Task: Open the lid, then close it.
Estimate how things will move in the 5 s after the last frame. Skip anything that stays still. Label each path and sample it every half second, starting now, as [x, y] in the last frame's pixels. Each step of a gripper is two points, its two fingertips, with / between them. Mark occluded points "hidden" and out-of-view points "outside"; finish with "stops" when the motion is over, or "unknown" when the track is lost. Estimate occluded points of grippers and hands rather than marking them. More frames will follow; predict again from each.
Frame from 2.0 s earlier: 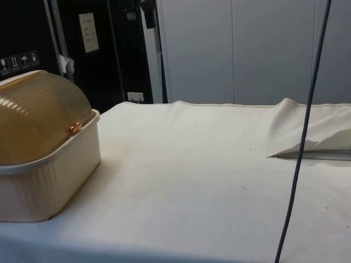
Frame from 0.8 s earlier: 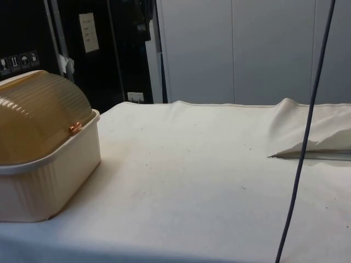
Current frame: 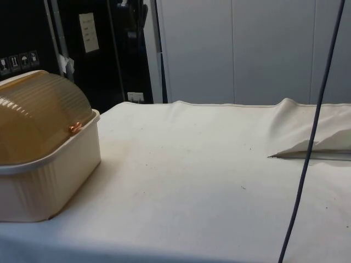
translucent domed lid with copper knob: [41, 118] [41, 118] [41, 118] [41, 118] [41, 118] [41, 118] [41, 118] [41, 118] [40, 117] [35, 112] [31, 103]
cream plastic storage box: [44, 152] [44, 152] [44, 152] [44, 152] [44, 152] [44, 152] [44, 152] [44, 152] [44, 152] [39, 147] [38, 145]
black robot gripper: [132, 49]/[134, 48] [125, 57]/[127, 56] [120, 73]/[122, 72] [110, 88]/[113, 86] [102, 104]/[105, 102] [98, 114]/[100, 112] [94, 122]/[96, 120] [87, 127]/[90, 125] [81, 132]/[83, 130] [70, 122]/[73, 120] [57, 106]/[60, 105]

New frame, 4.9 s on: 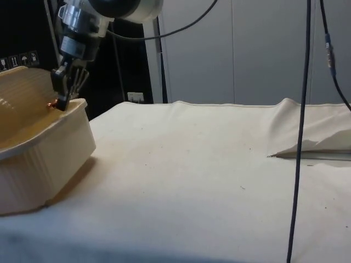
translucent domed lid with copper knob: [31, 105] [29, 96] [26, 94] [26, 94] [26, 94] [26, 94] [26, 94] [27, 94] [29, 96] [33, 103] [39, 113]
cream plastic storage box: [36, 142] [45, 152] stops
black robot gripper: [60, 110]/[63, 108] [46, 93]/[48, 92] [32, 80]/[34, 79] [24, 68]/[26, 67] [20, 60]/[23, 58] [11, 67]/[13, 66] [6, 74]/[8, 72] [7, 84]/[10, 82] [13, 94]/[16, 92] [24, 106]/[27, 104] [44, 118]/[47, 117]

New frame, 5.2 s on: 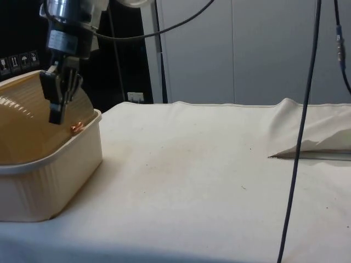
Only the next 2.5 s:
black robot gripper: [54, 123]/[57, 122] [79, 128]/[82, 127] [100, 133]/[102, 131] [116, 136]/[118, 135] [127, 135]/[129, 133] [131, 132]/[133, 130]

